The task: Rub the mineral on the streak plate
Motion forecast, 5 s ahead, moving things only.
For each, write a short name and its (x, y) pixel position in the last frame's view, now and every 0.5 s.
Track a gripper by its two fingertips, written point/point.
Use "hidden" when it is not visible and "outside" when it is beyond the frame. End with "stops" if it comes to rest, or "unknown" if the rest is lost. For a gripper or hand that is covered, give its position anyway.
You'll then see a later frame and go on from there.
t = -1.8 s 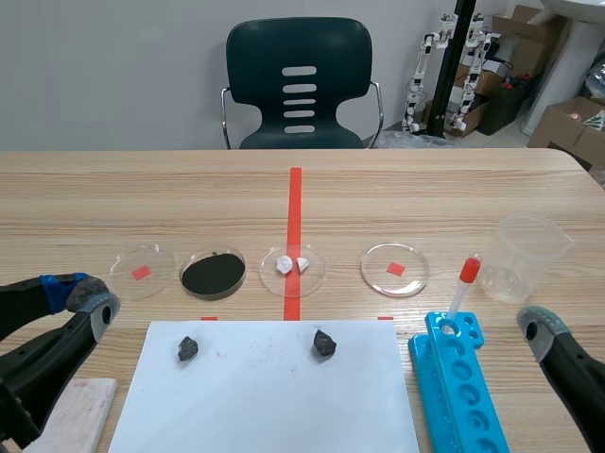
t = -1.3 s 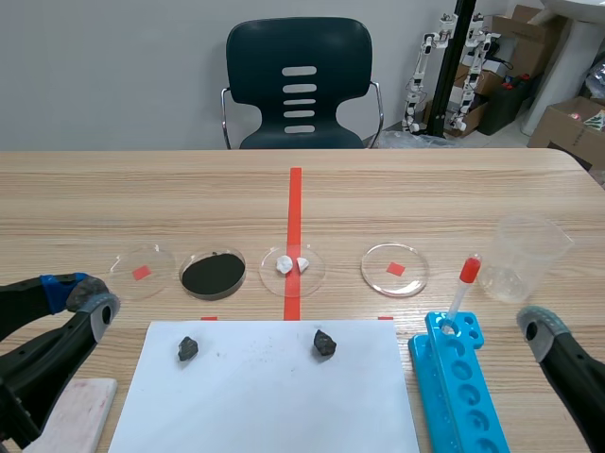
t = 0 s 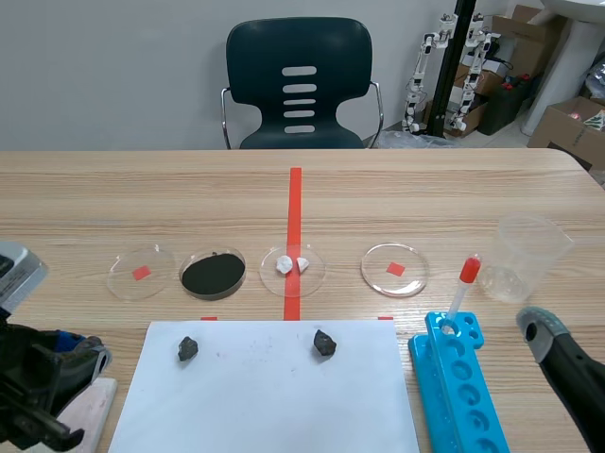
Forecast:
dark grey mineral: (88, 351) (47, 377) (35, 387) (43, 393) (52, 399) (52, 400) (55, 400) (57, 397) (60, 394) (55, 395) (67, 394)
robot's left gripper: (90, 351)/(103, 357) (48, 379)/(64, 382) (41, 373)/(57, 373) (48, 399)/(64, 398) (58, 399)/(73, 397) (58, 401)/(73, 399) (71, 399)/(85, 398) (102, 395)/(115, 394) (76, 396)/(91, 395) (49, 397)/(65, 397) (71, 395)/(85, 394)

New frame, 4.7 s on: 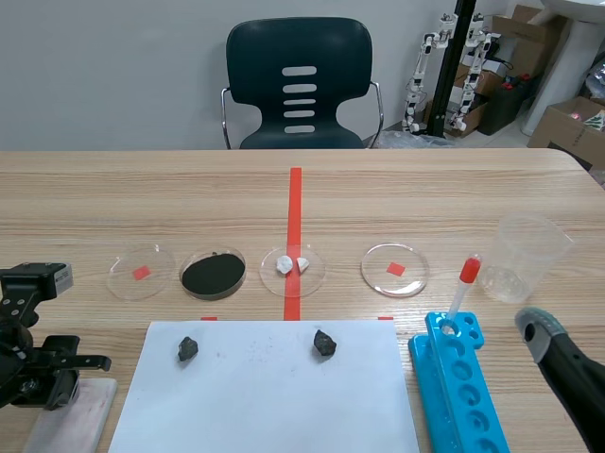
dark grey mineral: (52, 396) (77, 392) (75, 392) (46, 392) (44, 391) (71, 388) (99, 386) (73, 392) (81, 357) (101, 311) (133, 274)
robot's left gripper: (59, 398)/(75, 397) (86, 390)/(99, 389) (88, 393)/(102, 392) (49, 397)/(65, 397) (26, 412)/(43, 412) (34, 403)/(50, 403) (109, 384)/(123, 383) (85, 388)/(100, 388) (39, 400)/(56, 401) (85, 337)/(100, 339) (139, 260)/(153, 266)

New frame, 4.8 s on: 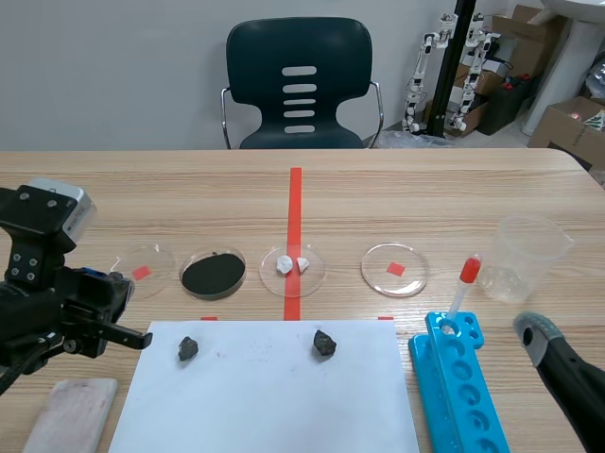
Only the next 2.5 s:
dark grey mineral: (113, 284) (162, 259) (167, 283) stops
robot's left gripper: (112, 288)/(127, 291) (164, 254)/(179, 263) (170, 279)/(185, 290) stops

